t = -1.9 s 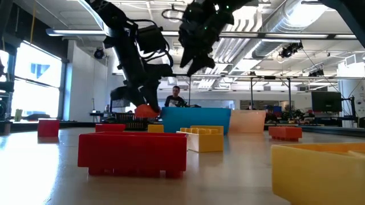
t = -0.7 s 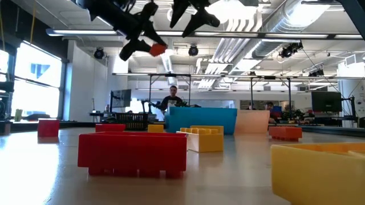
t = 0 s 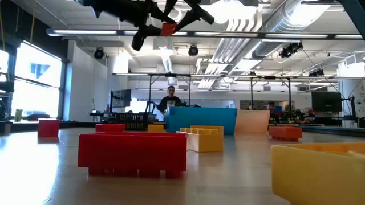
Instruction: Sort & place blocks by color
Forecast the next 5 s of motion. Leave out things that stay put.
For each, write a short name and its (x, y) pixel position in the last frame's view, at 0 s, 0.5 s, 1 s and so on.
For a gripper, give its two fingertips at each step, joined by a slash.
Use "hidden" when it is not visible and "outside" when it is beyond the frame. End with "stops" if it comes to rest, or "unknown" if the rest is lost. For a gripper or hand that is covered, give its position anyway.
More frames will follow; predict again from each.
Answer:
orange block: (168, 29) (170, 27) (171, 30) (176, 35) (201, 51) (224, 83) (236, 105) hidden hidden hidden hidden
robot's left gripper: (173, 33)/(175, 25) (175, 29)/(177, 22) (174, 31)/(177, 23) (171, 36)/(176, 26) (168, 39)/(173, 29) (166, 43)/(171, 34) (165, 44)/(171, 35) (165, 44)/(171, 35) (163, 48)/(169, 39) stops
robot's right gripper: (163, 23)/(174, 31) (163, 26)/(173, 34) (168, 31)/(173, 34) (172, 35)/(176, 38) (202, 55)/(206, 55) (232, 85)/(235, 84) (239, 109)/(242, 108) (244, 115)/(249, 113) (238, 100)/(245, 101) (243, 108)/(250, 105) (236, 117)/(244, 115)

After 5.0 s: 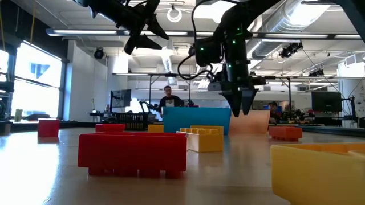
blue plastic bin: (196, 121) (190, 121) stops
robot's left gripper: (163, 48)/(169, 40) (163, 49)/(169, 40) (158, 56)/(164, 49) (157, 58)/(163, 50) (158, 57)/(163, 50) (159, 56)/(163, 49) (159, 56)/(163, 49) (162, 53)/(166, 46) stops
robot's right gripper: (236, 117)/(244, 115) (229, 117)/(238, 116) (233, 108)/(242, 108) (235, 105)/(246, 106) (243, 103)/(258, 104) (288, 98)/(301, 92) (320, 93)/(330, 84) (331, 90)/(351, 87) (285, 106)/(306, 109) (270, 128)/(290, 130) (273, 140)/(285, 140)

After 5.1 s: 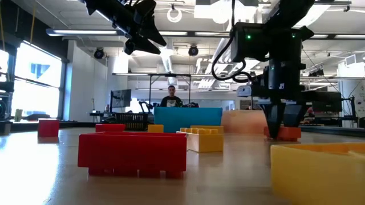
orange block: (282, 133) (267, 112) (255, 91) (244, 79) (242, 81) (240, 102) (240, 114) hidden hidden hidden hidden
robot's left gripper: (162, 53)/(166, 46) (160, 55)/(166, 48) (156, 58)/(162, 52) (147, 65)/(154, 61) (137, 72)/(144, 68) (132, 77)/(140, 73) (133, 76)/(140, 71) (132, 76)/(141, 71) (131, 76)/(143, 68) (130, 90)/(142, 83) (119, 106)/(132, 101)
robot's right gripper: (275, 140)/(284, 140) (260, 115)/(267, 117) (250, 90)/(256, 93) (233, 77)/(237, 80) (237, 81)/(241, 83) (235, 107)/(240, 109) (236, 114)/(240, 116) (234, 114)/(241, 116) (232, 103)/(238, 106) (231, 98)/(237, 100) (230, 97)/(237, 101)

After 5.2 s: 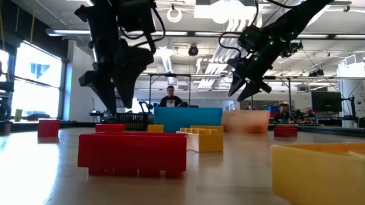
red block: (110, 130) (110, 130) (120, 126) (138, 115) (169, 91) (172, 93) (172, 102) hidden hidden hidden hidden
robot's left gripper: (116, 113)/(129, 110) (106, 131)/(120, 132) (108, 137)/(115, 138) (138, 120)/(145, 120) (170, 95)/(176, 93) (171, 95)/(176, 94) (171, 110)/(176, 108) (171, 110)/(177, 108) (168, 109)/(176, 107) (167, 82)/(173, 78) (166, 60)/(172, 55)
robot's right gripper: (229, 96)/(237, 101) (228, 96)/(236, 101) (231, 99)/(239, 103) (231, 98)/(238, 103) (228, 93)/(232, 100) (221, 88)/(227, 97) (215, 81)/(222, 92) (212, 79)/(219, 88) (209, 89)/(215, 97) (207, 100)/(211, 106) (204, 117)/(209, 121)

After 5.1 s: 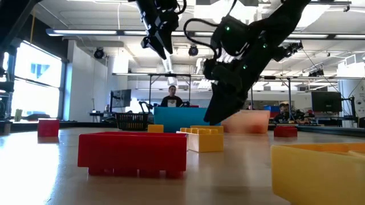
yellow block: (207, 132) (206, 119) (204, 105) (204, 88) (214, 82) (218, 77) (222, 71) (218, 61) (208, 50) (200, 41) (198, 48)
robot's left gripper: (166, 59)/(171, 54) (162, 62)/(167, 58) (161, 62)/(166, 58) (165, 60)/(169, 55) (179, 49)/(179, 41) (182, 48)/(183, 38) (190, 55)/(188, 43) (202, 49)/(200, 35) (194, 48)/(191, 35) (198, 48)/(195, 36) (197, 47)/(195, 40)
robot's right gripper: (205, 122)/(210, 125) (209, 134)/(213, 136) (211, 132)/(214, 134) (205, 88)/(208, 92) (217, 82)/(219, 86) (221, 77)/(221, 83) (225, 72)/(225, 79) (225, 62)/(225, 71) (209, 44)/(210, 54) (202, 40)/(203, 49) (202, 39)/(203, 52)

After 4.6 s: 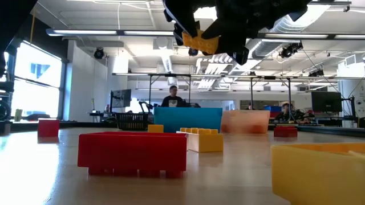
yellow block: (200, 42) (197, 49) (189, 61) (175, 75) (158, 82) (151, 91) (146, 100) (141, 109) (138, 117) (136, 122) (136, 122)
robot's left gripper: (197, 48)/(195, 37) (196, 48)/(194, 42) (187, 63)/(186, 59) (168, 77)/(169, 75) (153, 83)/(156, 83) (147, 91)/(152, 91) (138, 102)/(143, 103) (138, 107)/(143, 109) (134, 106)/(141, 109) (137, 94)/(144, 97) (152, 72)/(157, 71)
robot's right gripper: (202, 40)/(203, 49) (201, 39)/(203, 55) (201, 60)/(204, 71) (205, 71)/(209, 78) (212, 78)/(215, 84) (216, 83)/(219, 88) (219, 85)/(222, 90) (220, 86)/(223, 91) (232, 94)/(235, 99) (257, 84)/(260, 91) (312, 75)/(313, 87)

